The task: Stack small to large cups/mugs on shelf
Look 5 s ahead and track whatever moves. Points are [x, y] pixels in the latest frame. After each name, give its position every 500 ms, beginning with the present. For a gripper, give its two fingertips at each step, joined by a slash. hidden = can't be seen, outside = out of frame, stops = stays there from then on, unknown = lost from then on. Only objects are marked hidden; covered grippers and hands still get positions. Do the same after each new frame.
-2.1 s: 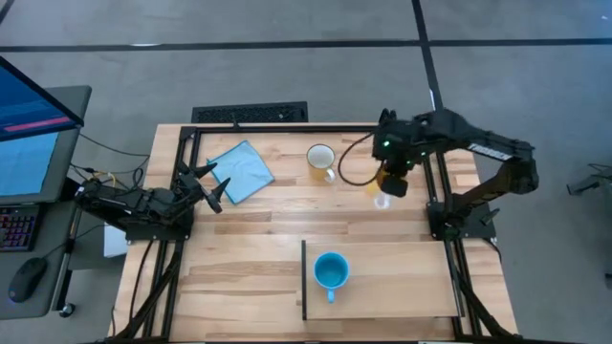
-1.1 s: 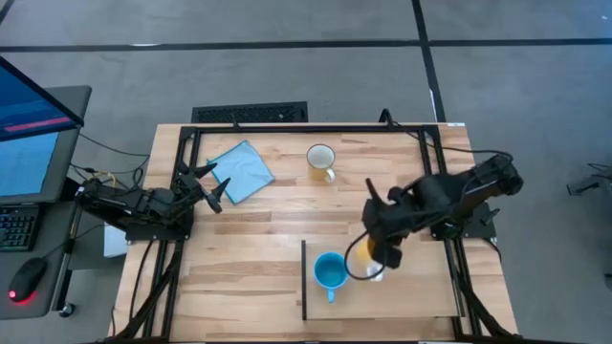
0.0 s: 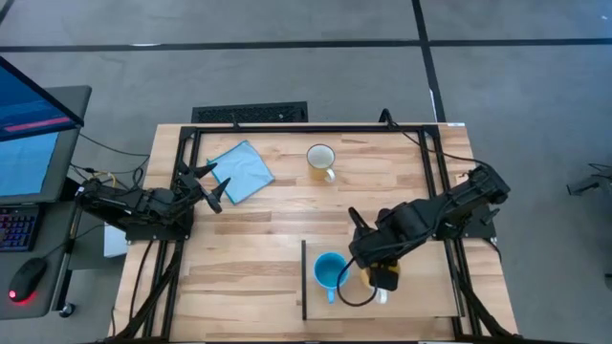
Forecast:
robot's right gripper: [380, 258]/[380, 256] [383, 260]/[383, 258] [383, 264]/[384, 255] [382, 265]/[382, 253] [376, 264]/[375, 253] [373, 265]/[372, 253] [371, 266]/[368, 255] [369, 265]/[365, 254] [366, 262]/[362, 253] stops

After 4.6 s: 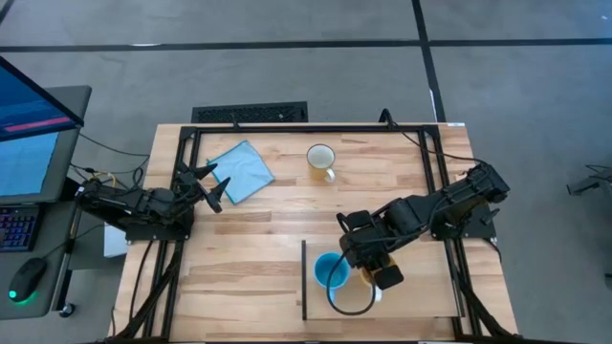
robot's right gripper: [365, 263]/[361, 254] [364, 266]/[360, 257] [365, 268]/[360, 259] [365, 269]/[360, 258] [370, 268]/[362, 250] [361, 232]/[356, 213] [353, 177]/[353, 158] [344, 136]/[346, 119] [330, 106]/[338, 97] [316, 127]/[320, 114] [319, 143]/[326, 132]

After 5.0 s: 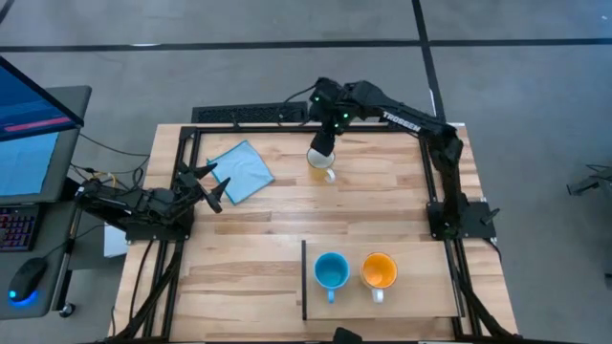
tall yellow mug with white interior: [321, 163] [321, 163] [321, 163] [321, 163] [321, 164] [321, 164] [320, 160] [326, 165] [335, 180] [343, 194] [348, 201]
robot's right gripper: [319, 143]/[326, 132] [324, 143]/[333, 135] [328, 151]/[336, 144] [326, 155]/[335, 148] [324, 157]/[331, 151] [324, 156]/[327, 154] [325, 155]/[326, 154] [336, 139]/[337, 138] [357, 144]/[358, 143] [359, 181]/[361, 180] [360, 199]/[362, 199]

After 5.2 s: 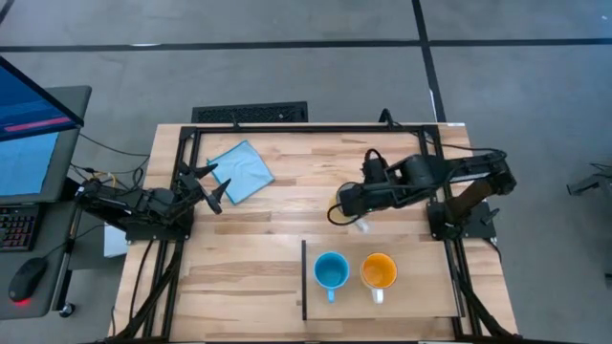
tall yellow mug with white interior: [349, 204] [362, 194] [379, 192] [397, 208] [414, 231] [431, 254] [427, 263] [425, 270] stops
robot's right gripper: [362, 198]/[364, 198] [374, 189]/[376, 189] [392, 188]/[393, 188] [408, 208]/[410, 209] [426, 229]/[428, 229] [444, 248]/[446, 248] [436, 256]/[438, 256] [436, 264]/[438, 264] stops

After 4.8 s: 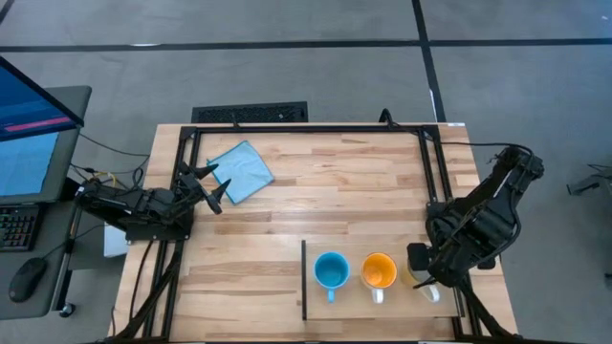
robot's right gripper: [434, 267]/[436, 267] [430, 271]/[435, 271] [431, 270]/[436, 270] [429, 272]/[435, 272] [431, 270]/[437, 270] [430, 272]/[435, 272] [427, 271]/[439, 270] [421, 265]/[436, 262] [420, 265]/[436, 262] [425, 263]/[433, 262] [427, 263]/[431, 262]

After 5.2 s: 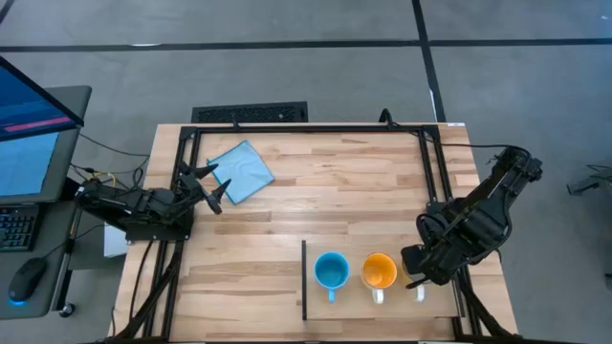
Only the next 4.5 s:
robot's right gripper: [427, 264]/[431, 263] [434, 267]/[437, 267] [435, 268]/[439, 267] [435, 268]/[439, 267] [430, 270]/[441, 268] [431, 269]/[442, 266] [427, 266]/[437, 264] [427, 266]/[438, 264] [433, 270]/[443, 269] [433, 270]/[443, 268]

